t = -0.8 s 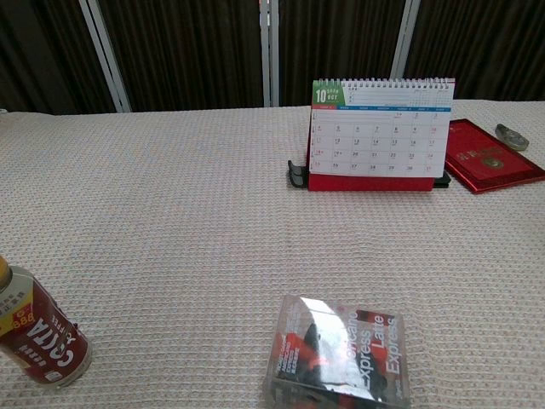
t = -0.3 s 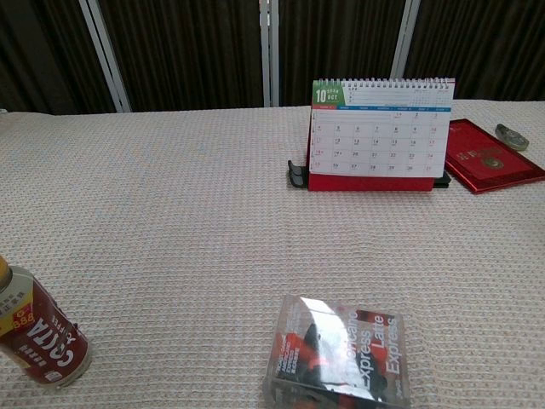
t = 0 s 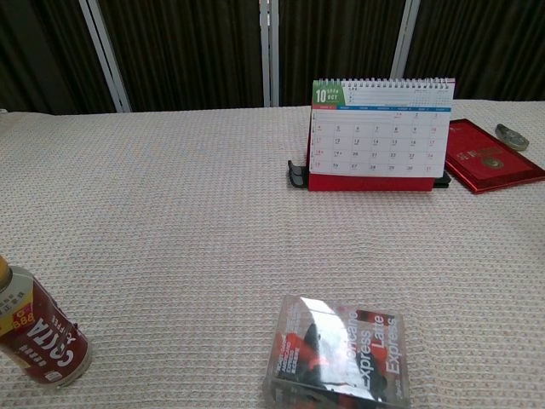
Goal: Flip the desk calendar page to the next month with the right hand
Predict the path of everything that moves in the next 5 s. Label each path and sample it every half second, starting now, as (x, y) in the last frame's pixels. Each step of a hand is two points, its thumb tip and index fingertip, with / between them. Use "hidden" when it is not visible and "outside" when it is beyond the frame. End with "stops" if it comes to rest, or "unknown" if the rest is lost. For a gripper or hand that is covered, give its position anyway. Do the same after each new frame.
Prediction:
spiral desk calendar: (380, 135) (380, 135) (380, 135) (380, 135) (380, 135) (375, 134) (363, 134) (365, 130) (365, 130) (365, 133) (365, 136)
black plastic holder: (369, 176) (369, 176) (369, 176) (369, 176) (369, 176) (365, 176) (354, 176) stops
right robot hand: outside outside (461, 182)/(443, 169) (449, 183)/(433, 174) (426, 177)/(407, 166) (399, 170)/(377, 162) (371, 147)/(346, 141) (393, 41)/(369, 24) (436, 31)/(400, 0) (430, 68)/(408, 35) (436, 91)/(423, 51)

